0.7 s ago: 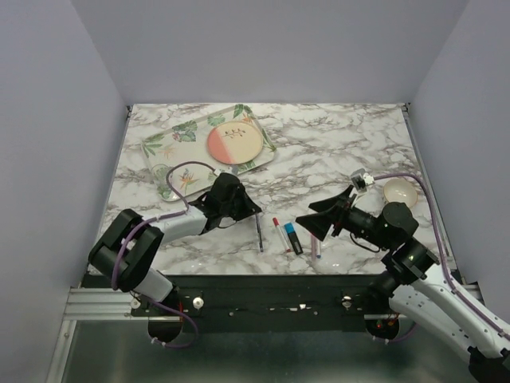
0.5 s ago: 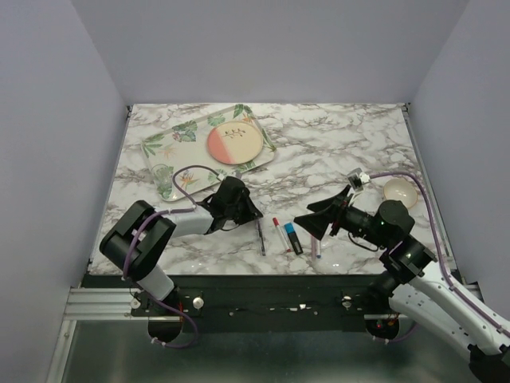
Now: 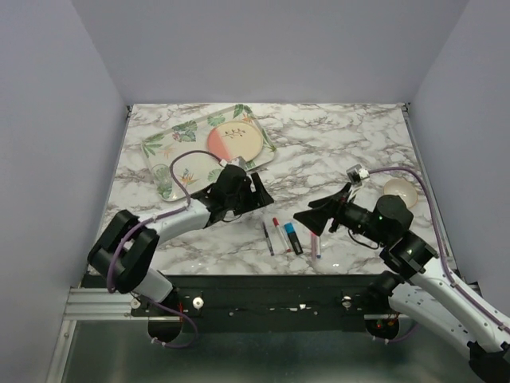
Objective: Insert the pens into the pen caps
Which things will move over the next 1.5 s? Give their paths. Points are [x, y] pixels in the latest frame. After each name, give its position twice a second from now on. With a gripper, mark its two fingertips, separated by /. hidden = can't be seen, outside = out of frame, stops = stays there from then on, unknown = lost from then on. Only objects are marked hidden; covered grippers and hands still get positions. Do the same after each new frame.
robot's left gripper: [255, 206]/[273, 200] [243, 171]/[264, 178] [240, 176]/[261, 187] [240, 176]/[261, 188]
robot's right gripper: [296, 212]/[309, 202] [313, 196]/[332, 192] [319, 189]/[338, 189] [319, 188]/[338, 188]

